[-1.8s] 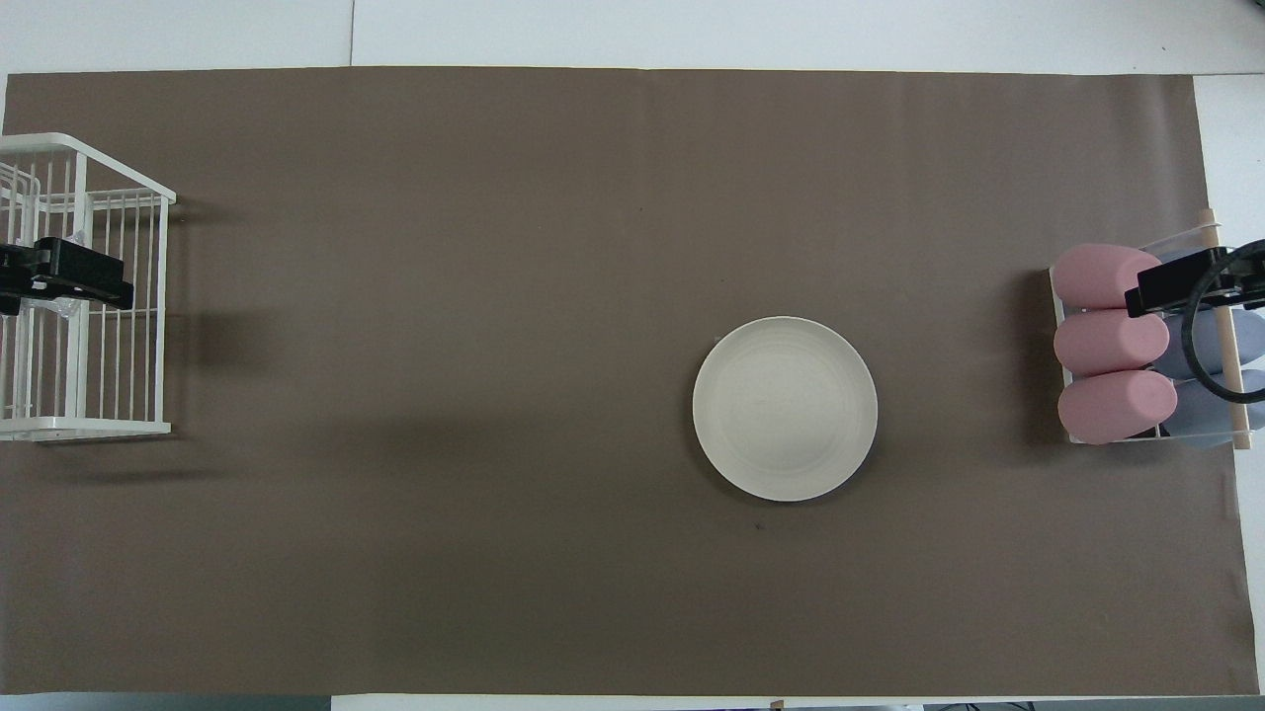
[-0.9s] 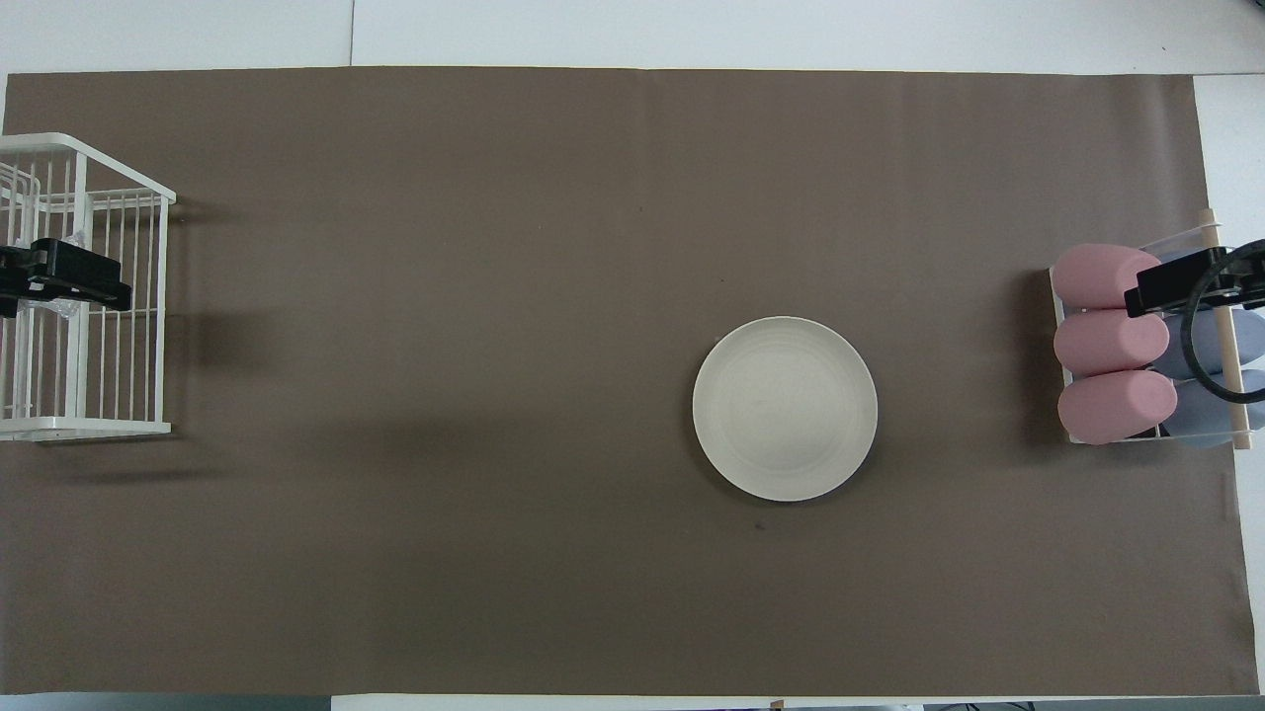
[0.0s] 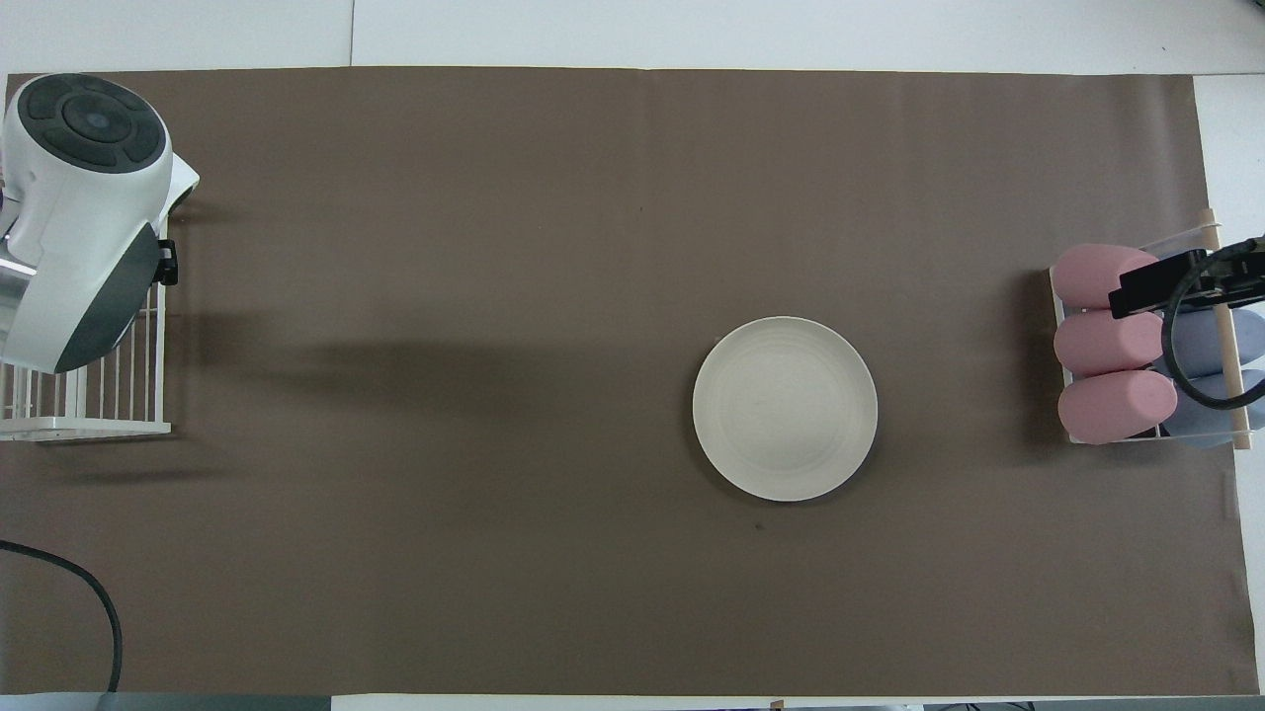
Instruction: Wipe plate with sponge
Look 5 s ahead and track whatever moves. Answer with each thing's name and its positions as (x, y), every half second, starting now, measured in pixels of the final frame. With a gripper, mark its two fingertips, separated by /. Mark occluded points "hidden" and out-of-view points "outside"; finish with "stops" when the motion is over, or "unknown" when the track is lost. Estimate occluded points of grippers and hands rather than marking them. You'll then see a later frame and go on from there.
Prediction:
silver mesh sponge: hidden hidden hidden hidden (71, 302) (115, 317) (211, 345) (308, 380) (396, 417) (476, 475) (512, 508)
robot's left gripper: (124, 285)/(9, 287) (127, 272)/(20, 267) (111, 274)/(31, 270) (70, 277)/(66, 277) (77, 279)/(72, 280) (112, 301)/(108, 304) (175, 336)/(173, 339) (268, 369)/(267, 372) (398, 427)/(397, 429) (466, 504)/(466, 505) (487, 509)/(487, 509)
robot's right gripper: (1228, 293)/(1119, 304) (1217, 297)/(1110, 307) (1165, 324)/(1061, 312) (1153, 355)/(1052, 328) (1046, 377)/(959, 313) (929, 414)/(867, 322) (814, 401)/(764, 303) (821, 428)/(767, 331) (721, 450)/(697, 345) (582, 468)/(573, 365) (545, 495)/(531, 393)

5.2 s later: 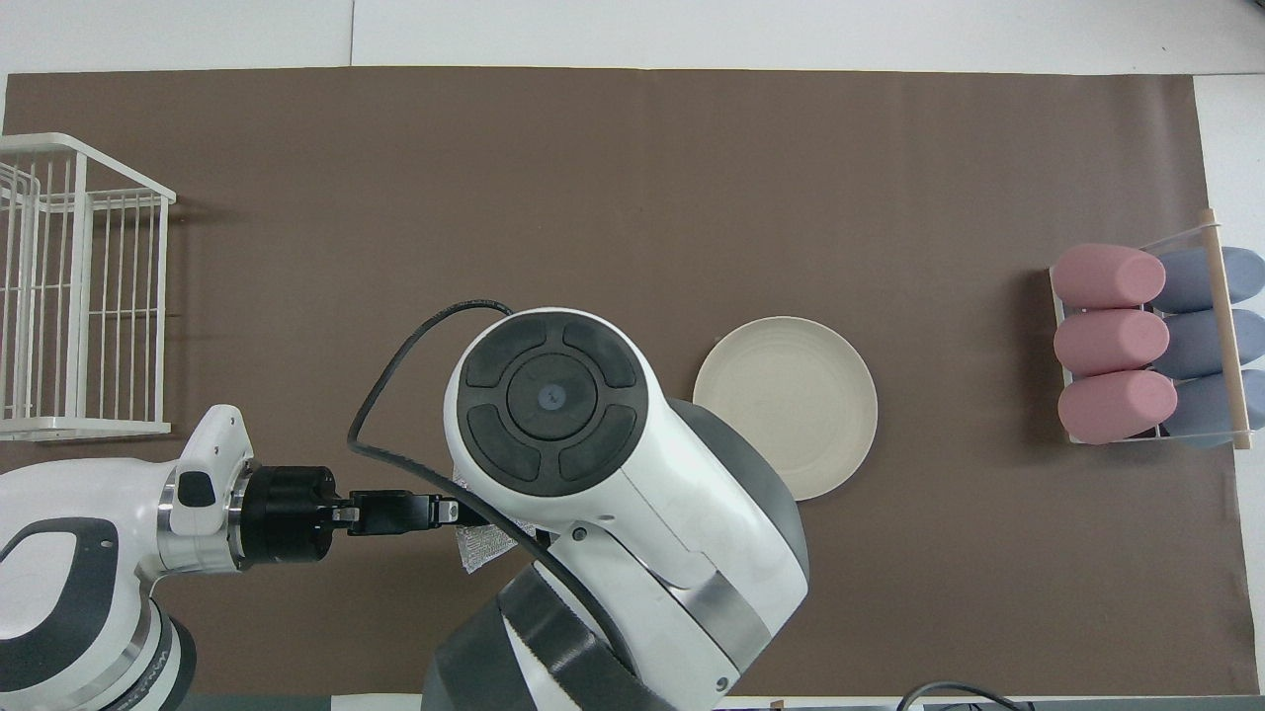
silver mesh sponge: (518, 513) (512, 510) (510, 510) (512, 511) (519, 513) (666, 440) (735, 439) (747, 460) (816, 437) (766, 453) (743, 460)
robot's left gripper: (485, 508)/(485, 508) (480, 505)/(480, 504) (477, 503)/(477, 503) (478, 507)/(479, 507) (460, 500)/(468, 507) (450, 495)/(457, 503) (397, 490)/(370, 495) (343, 465)/(281, 471) (334, 443)/(269, 454) stops
robot's right gripper: (551, 516)/(536, 415) (554, 554)/(539, 452) (530, 561)/(515, 466) (529, 527)/(521, 496) (529, 521)/(526, 510) (667, 428)/(663, 418) (750, 422)/(746, 415) (767, 445)/(763, 439) (841, 414)/(836, 408) (791, 430)/(786, 424) (748, 447)/(743, 441)

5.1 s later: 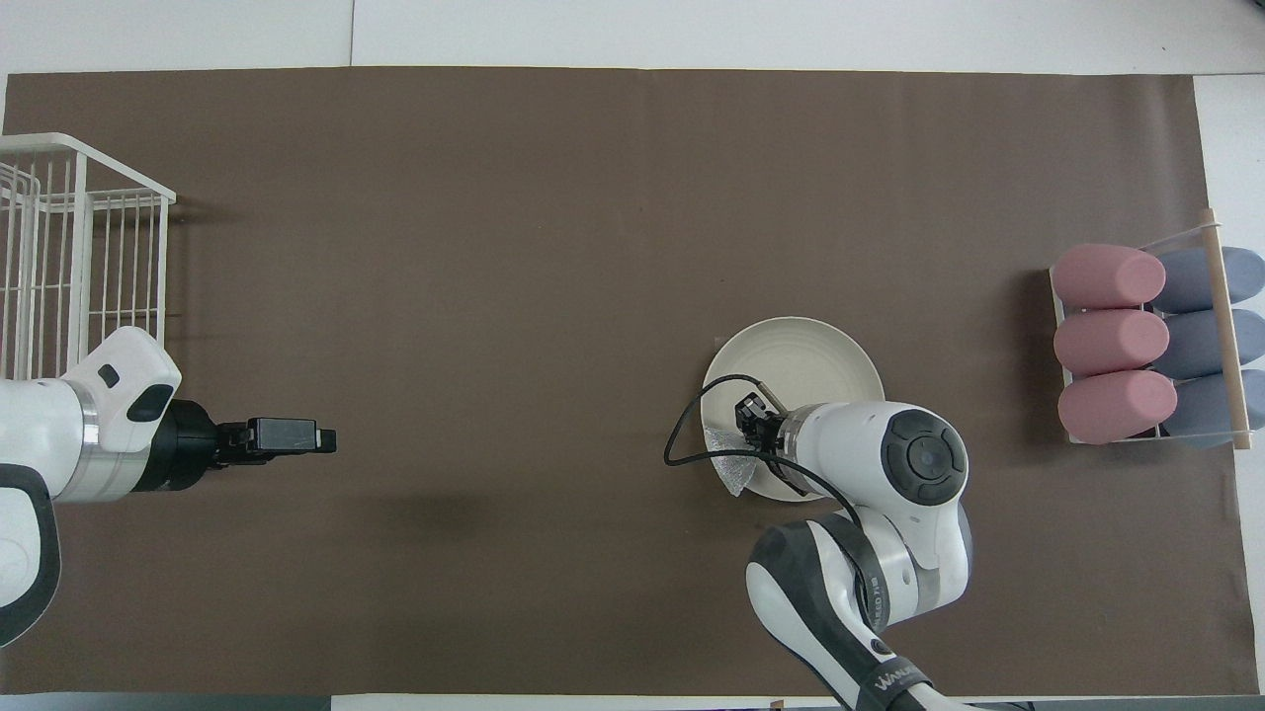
silver mesh sponge: (741, 460) (801, 428) (795, 430) (753, 437) (710, 442) (681, 445) (598, 462) (577, 462) stops
robot's left gripper: (329, 439)/(264, 452) (328, 438)/(264, 451) (328, 438)/(264, 450) (328, 437)/(263, 450) (320, 424)/(256, 446) (351, 401)/(290, 431) (394, 386)/(359, 430) (425, 429)/(407, 457) (454, 434)/(453, 458) (523, 451)/(517, 482) (542, 446)/(533, 477)
robot's right gripper: (751, 445)/(746, 439) (831, 406)/(826, 400) (790, 423)/(785, 417) (755, 443)/(750, 436) (725, 433)/(720, 425) (697, 447)/(692, 436) (614, 465)/(611, 452) (596, 465)/(594, 453) stops

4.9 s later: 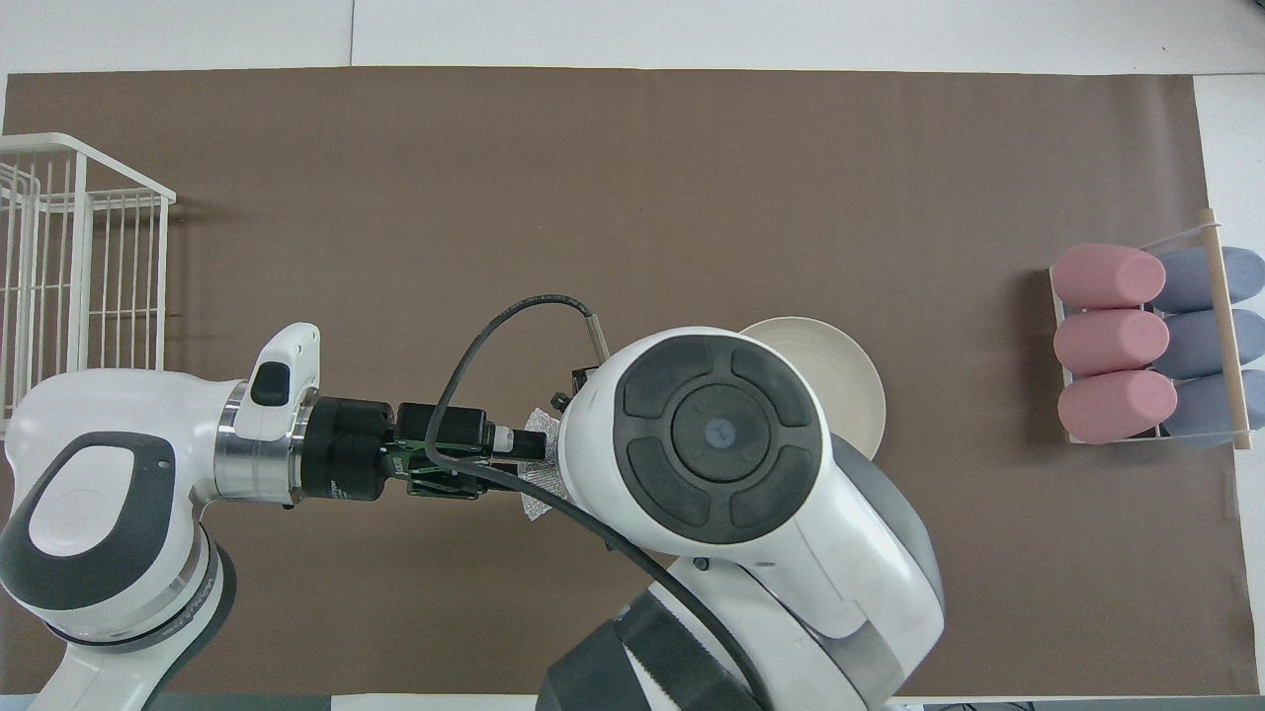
silver mesh sponge: (577, 462) (579, 468) (577, 466) (577, 466) (480, 451) (343, 438) (218, 430) (79, 419) hidden hidden hidden
robot's left gripper: (541, 447)/(532, 477) (569, 462)/(565, 474) (569, 465)/(567, 468) (562, 467)/(561, 470) (446, 447)/(443, 450) (333, 440)/(329, 443) (215, 426)/(208, 428) (84, 406)/(75, 407) outside outside (24, 280)/(16, 279)
robot's right gripper: (597, 464)/(594, 452) (598, 465)/(596, 453) (607, 475)/(597, 434) (689, 490)/(627, 405) (905, 397)/(812, 346) (1077, 342)/(981, 323) (1113, 324)/(1013, 326) (1130, 313)/(1029, 320) (1142, 310)/(1041, 318) (1148, 307)/(1046, 314) (1163, 305)/(1061, 312)

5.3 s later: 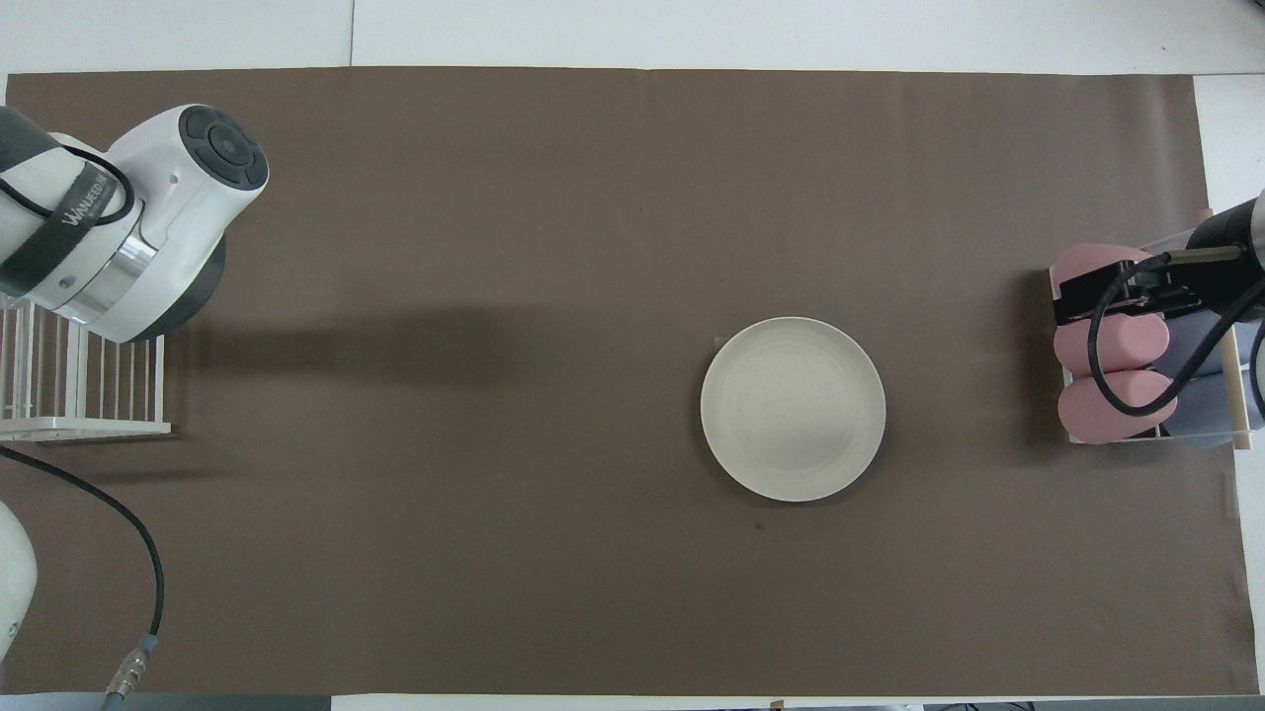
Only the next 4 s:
robot's left gripper: (7, 275)/outside (33, 283)/(25, 283) (52, 278)/(19, 280) (96, 271)/outside (113, 275)/(8, 291) (109, 265)/(7, 308) (64, 320)/outside (82, 348)/outside (94, 351)/outside

